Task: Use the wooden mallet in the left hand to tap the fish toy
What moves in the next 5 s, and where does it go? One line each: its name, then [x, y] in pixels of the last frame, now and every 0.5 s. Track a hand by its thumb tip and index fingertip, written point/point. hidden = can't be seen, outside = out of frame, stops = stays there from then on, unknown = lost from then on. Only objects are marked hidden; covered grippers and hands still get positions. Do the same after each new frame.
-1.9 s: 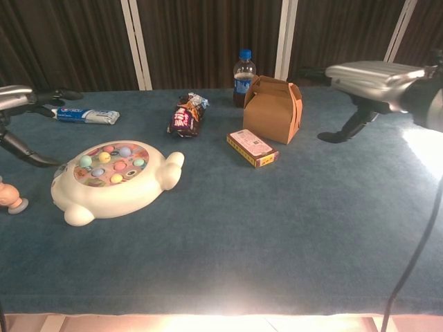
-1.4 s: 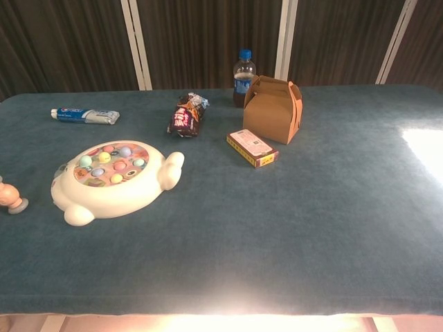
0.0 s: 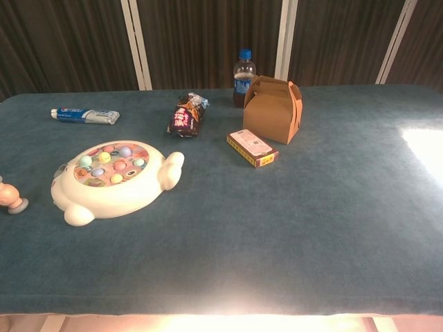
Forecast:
peach toy mallet with grey ends: [7, 197] [7, 198] [8, 197] [8, 197] [7, 198] [7, 197] [7, 197] [6, 192] [6, 172] [15, 144] [36, 125]

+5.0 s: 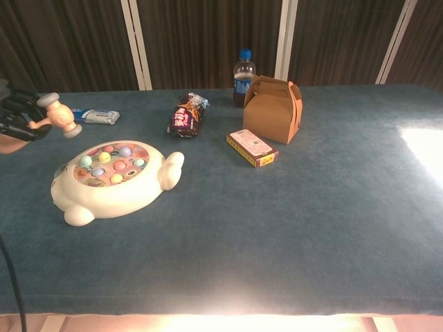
peach toy mallet with grey ends: [36, 125] [68, 135] [78, 144] [87, 136] [103, 130] [110, 140] [86, 125] [40, 157] [13, 195] [16, 213] [16, 217]
left robot hand: [35, 137]/[39, 120] [70, 145]/[71, 130] [83, 154]/[80, 138] [93, 146]/[89, 131] [108, 141]/[105, 126] [115, 151]/[112, 135] [86, 136]/[87, 119] outside outside [7, 230]/[14, 205] [10, 231]/[18, 206]

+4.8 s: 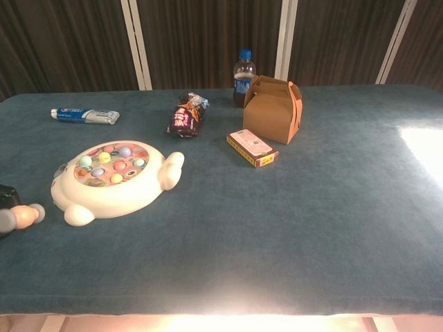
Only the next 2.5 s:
peach toy mallet with grey ends: [14, 218] [20, 215] [18, 211] stops
left robot hand: [6, 234]/[16, 206] [17, 226]/[20, 205] [20, 221]/[20, 196] [20, 225]/[33, 180] [17, 228]/[33, 170] outside

